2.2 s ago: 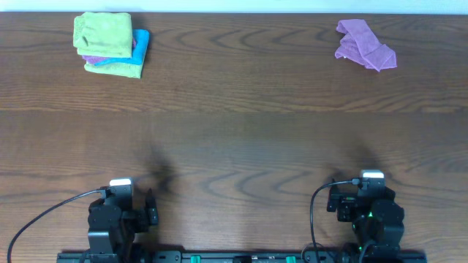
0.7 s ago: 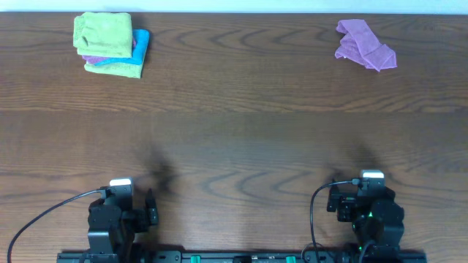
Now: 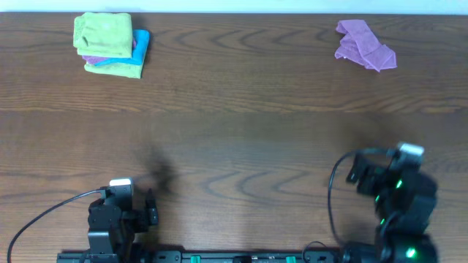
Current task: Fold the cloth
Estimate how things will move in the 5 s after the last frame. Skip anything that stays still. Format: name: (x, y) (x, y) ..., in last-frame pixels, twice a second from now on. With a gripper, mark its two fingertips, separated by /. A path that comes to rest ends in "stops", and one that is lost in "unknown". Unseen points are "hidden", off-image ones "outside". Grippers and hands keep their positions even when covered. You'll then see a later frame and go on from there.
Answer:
purple cloth: (364, 46) (364, 46) (364, 46) (364, 46) (364, 46) (362, 45) (361, 45) (361, 45) (362, 45) (360, 49) (358, 59)
robot's right gripper: (358, 153)/(399, 163) (384, 62)/(423, 75) (395, 34)/(433, 44) (388, 26)/(418, 41) (364, 42)/(389, 56) (361, 51)/(381, 63) (370, 58)/(370, 59) (378, 43)/(378, 43) (372, 44)/(372, 44) (370, 46)/(370, 46) (365, 53)/(365, 53)

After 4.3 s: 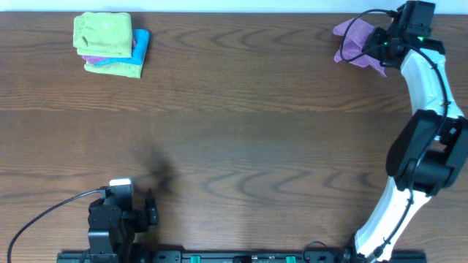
purple cloth: (361, 45) (359, 55) (356, 65) (333, 75) (285, 111) (258, 125) (281, 100) (302, 94) (310, 100) stops
robot's right gripper: (371, 45)/(371, 45) (369, 51)/(369, 51) (369, 57)/(369, 57) (350, 64)/(350, 64) (293, 99)/(293, 99) (274, 104)/(274, 104) (290, 77)/(290, 77) (318, 65)/(346, 64) (323, 69)/(357, 70) (297, 94)/(330, 94) (267, 98)/(297, 92)

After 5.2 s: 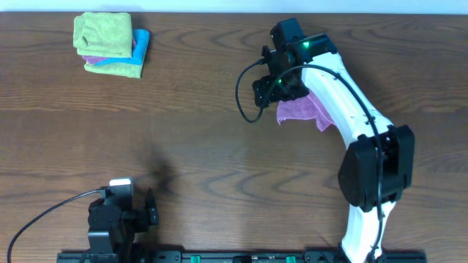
purple cloth: (310, 100) (310, 100) (308, 102) (275, 126) (244, 149) (241, 150) (241, 150) (241, 150) (241, 150) (239, 149) (247, 138)
robot's right gripper: (257, 102)/(284, 95) (260, 107)/(286, 100) (271, 117)/(292, 112) (269, 131)/(269, 131) (214, 167)/(221, 162) (211, 143)/(230, 128) (243, 144)/(259, 124) (248, 162)/(261, 144) (242, 161)/(254, 145) (258, 140)/(258, 140) (272, 104)/(272, 104)

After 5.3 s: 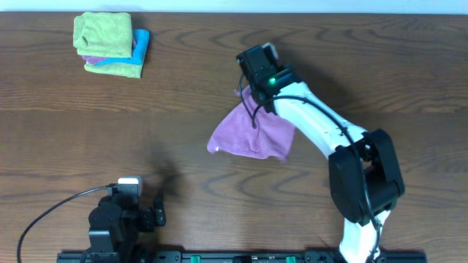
purple cloth: (255, 128) (265, 117) (274, 108) (279, 102) stops
robot's left gripper: (128, 188)/(162, 190) (145, 185)/(176, 191) (143, 174)/(171, 169) (181, 134)/(207, 120) (206, 121)/(224, 100) (213, 124)/(229, 101) (220, 127)/(236, 103) (226, 124)/(239, 101) (233, 113)/(233, 113) stops
robot's right gripper: (287, 75)/(287, 75) (294, 76)/(322, 64) (290, 96)/(322, 97) (307, 112)/(335, 121) (296, 125)/(319, 137) (293, 123)/(315, 137) (293, 124)/(315, 138) (293, 124)/(315, 138) (296, 125)/(319, 138) (290, 143)/(310, 155) (282, 137)/(300, 150)

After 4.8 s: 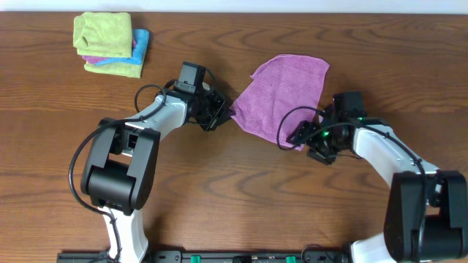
purple cloth: (282, 101) (282, 100) (277, 92) (267, 82) (255, 65) (245, 46) (246, 37) (249, 49) (251, 70) (252, 91) (268, 114)
robot's left gripper: (235, 114)/(235, 114) (235, 117)/(235, 117) (223, 110)/(224, 109) (215, 74)/(216, 73) (201, 45)/(201, 44) (195, 22)/(195, 21) (196, 21)/(196, 21) (205, 43)/(205, 43) (204, 86)/(205, 85) (210, 125)/(211, 125) (192, 158)/(192, 158)
robot's right gripper: (288, 140)/(306, 153) (286, 144)/(287, 145) (289, 113)/(289, 113) (291, 89)/(291, 89) (279, 45)/(279, 45) (277, 22)/(277, 22) (281, 13)/(281, 13) (286, 35)/(286, 35) (291, 80)/(291, 80) (293, 119)/(293, 119) (317, 155)/(317, 155)

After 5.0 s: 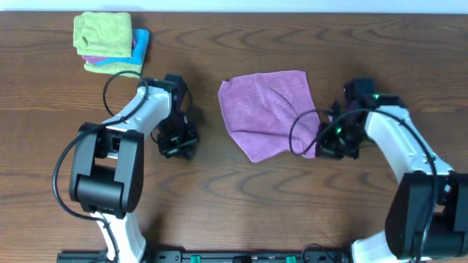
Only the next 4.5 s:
purple cloth: (268, 114) (268, 121) (271, 123) (272, 123) (272, 123) (272, 123) (273, 123) (270, 125) (266, 127) (263, 128)
robot's left gripper: (192, 158)/(192, 158) (199, 155)/(199, 154) (195, 151)/(202, 148) (218, 164)/(222, 161) (224, 177)/(243, 153) (236, 174)/(249, 155) (246, 162)/(246, 161) (230, 156)/(230, 155) (223, 157)/(224, 156) (218, 157)/(218, 157)
robot's right gripper: (317, 155)/(317, 155) (307, 149)/(328, 156) (313, 149)/(346, 160) (334, 150)/(363, 165) (335, 140)/(362, 154) (335, 141)/(359, 155) (334, 142)/(358, 156) (316, 163)/(334, 177) (294, 153)/(309, 164) (299, 166)/(299, 166)

